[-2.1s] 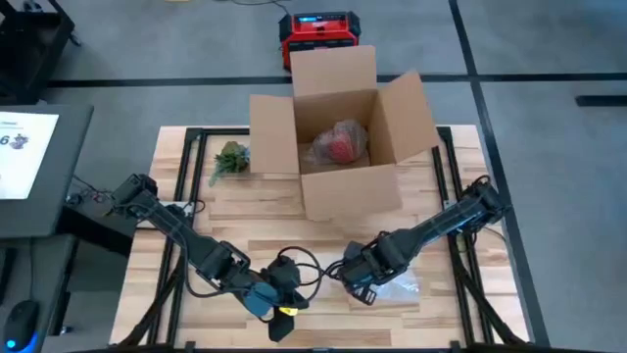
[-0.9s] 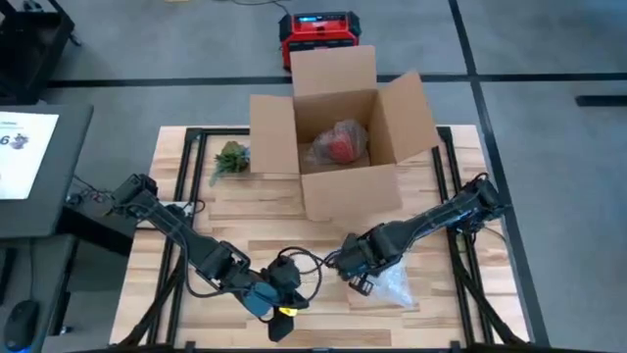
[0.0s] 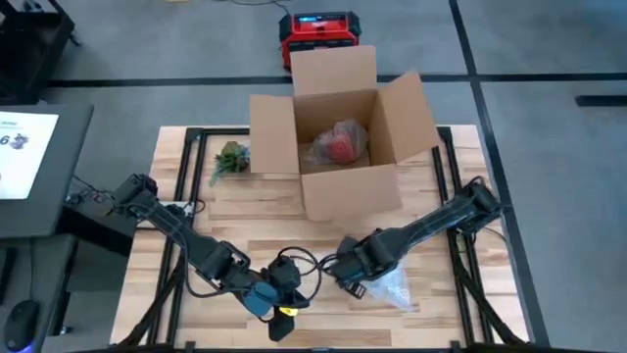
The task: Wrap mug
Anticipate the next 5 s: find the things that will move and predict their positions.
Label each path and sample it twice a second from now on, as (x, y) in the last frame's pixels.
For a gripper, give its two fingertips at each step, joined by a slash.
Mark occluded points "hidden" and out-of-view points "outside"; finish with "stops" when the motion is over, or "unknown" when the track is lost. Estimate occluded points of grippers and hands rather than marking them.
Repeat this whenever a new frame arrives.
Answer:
left gripper: (292, 297)/(292, 281) (298, 293)/(299, 277) (316, 284)/(318, 269) (334, 275)/(336, 262) (348, 277)/(351, 262) (357, 274)/(360, 260) (361, 270)/(365, 260) (364, 268)/(367, 262) (364, 268)/(367, 263) (360, 268)/(363, 263) (355, 265)/(358, 261)
right gripper: (360, 279)/(354, 258) (400, 276)/(397, 261) (401, 279)/(399, 269) (402, 283)/(401, 277) (391, 279)/(390, 274) (381, 272)/(380, 268) (374, 273)/(372, 264) (372, 276)/(369, 262) (378, 279)/(373, 261) stops

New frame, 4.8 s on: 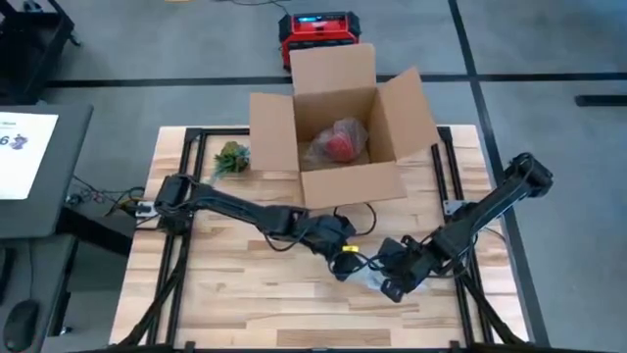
bubble-wrapped white mug: (378, 273) (378, 270) (378, 268) (379, 267) (378, 264) (375, 263) (373, 264) (373, 265) (372, 264) stops
left gripper: (357, 267)/(360, 262) (353, 263)/(356, 259) (350, 259)/(352, 255) (345, 258)/(347, 254) (327, 253)/(329, 248) (319, 252)/(321, 248) stops
right gripper: (381, 281)/(374, 260) (381, 275)/(374, 254) (381, 269)/(374, 248) (378, 272)/(371, 250) (380, 274)/(375, 250) (378, 276)/(373, 251) (380, 274)/(375, 251) (393, 268)/(387, 248) (383, 270)/(375, 249) (378, 271)/(370, 249) (379, 266)/(371, 244)

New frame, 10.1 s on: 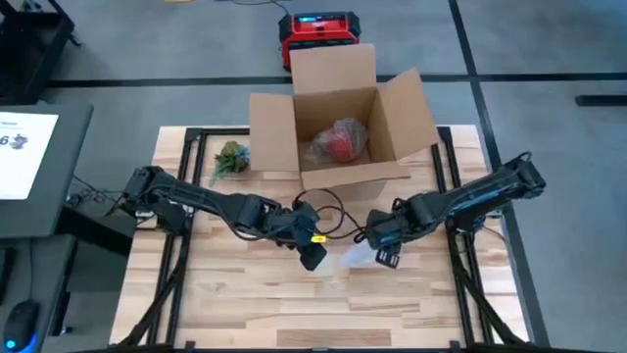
bubble-wrapped white mug: (364, 252) (366, 253) (371, 259) (397, 259) (395, 235) (367, 199) (339, 164) (324, 154) (321, 162) (320, 167) (320, 168)
left gripper: (322, 251)/(324, 246) (325, 250)/(327, 245) (340, 240)/(342, 236) (339, 205)/(340, 199) (320, 178)/(320, 170) (301, 164)/(300, 155) (282, 150)/(280, 140) (276, 141)/(274, 131) (274, 146)/(272, 138) (251, 167)/(251, 160) (228, 177)/(228, 172)
right gripper: (380, 254)/(378, 232) (376, 264)/(375, 237) (381, 276)/(381, 246) (405, 280)/(406, 250) (399, 256)/(398, 231) (366, 217)/(363, 199) (333, 177)/(328, 167) (318, 165)/(312, 157) (328, 165)/(319, 156) (369, 132)/(357, 115) (409, 89)/(403, 74)

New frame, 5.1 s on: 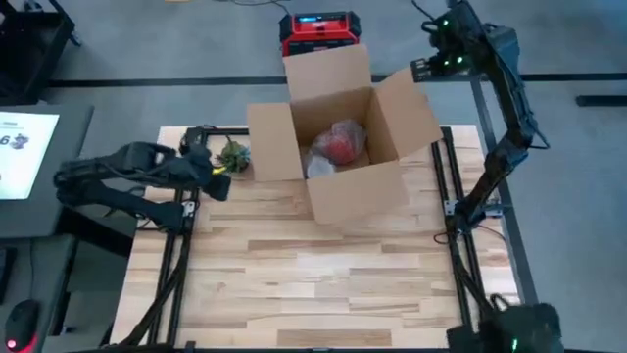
bubble-wrapped white mug: (320, 168) (327, 164) (333, 163) (339, 163) hidden hidden hidden hidden hidden hidden hidden
cardboard box: (344, 136) (352, 135) (358, 135) (364, 135) (364, 136) (364, 136) (357, 156) (352, 176) (351, 181) (355, 182) (361, 182)
bubble-wrapped red mug: (339, 144) (347, 143) (352, 144) (357, 144) hidden hidden hidden hidden (352, 182) hidden hidden
left gripper: (223, 178)/(224, 174) (270, 169)/(270, 164) (279, 163)/(279, 159) (286, 158)/(286, 155) (299, 151)/(299, 147) (320, 142)/(320, 138) (327, 166)/(327, 162) (315, 183)/(315, 179) (307, 184)/(307, 181) (314, 185)/(314, 182) (315, 164)/(315, 161)
right gripper: (416, 80)/(412, 67) (408, 84)/(403, 69) (389, 123)/(383, 109) (380, 153)/(372, 140) (405, 145)/(397, 130) (405, 154)/(397, 142) (402, 176)/(393, 165) (405, 187)/(397, 179) (391, 175)/(387, 170) (358, 168)/(358, 164) (352, 183)/(352, 180)

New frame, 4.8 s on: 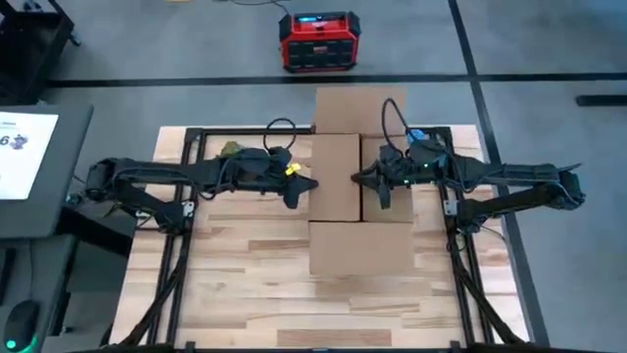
cardboard box: (361, 182) (362, 182) (363, 192) (363, 198) (362, 200) (362, 201) (358, 200) stops
left gripper: (318, 185)/(318, 182) (311, 132)/(311, 128) (330, 117)/(331, 113) (334, 141)/(336, 137) (335, 152)/(337, 149) (334, 154)/(336, 151) (335, 158)/(337, 155) (338, 164)/(340, 161) (343, 172)/(345, 169) (339, 180)/(341, 176) (338, 179)/(340, 176)
right gripper: (352, 179)/(352, 176) (353, 188)/(353, 185) (353, 194)/(353, 191) (359, 197)/(359, 193) (384, 235)/(383, 231) (405, 263)/(403, 258) (400, 251)/(399, 247) (374, 211)/(374, 208) (373, 201)/(373, 197) (369, 198)/(369, 194) (362, 191)/(362, 187)

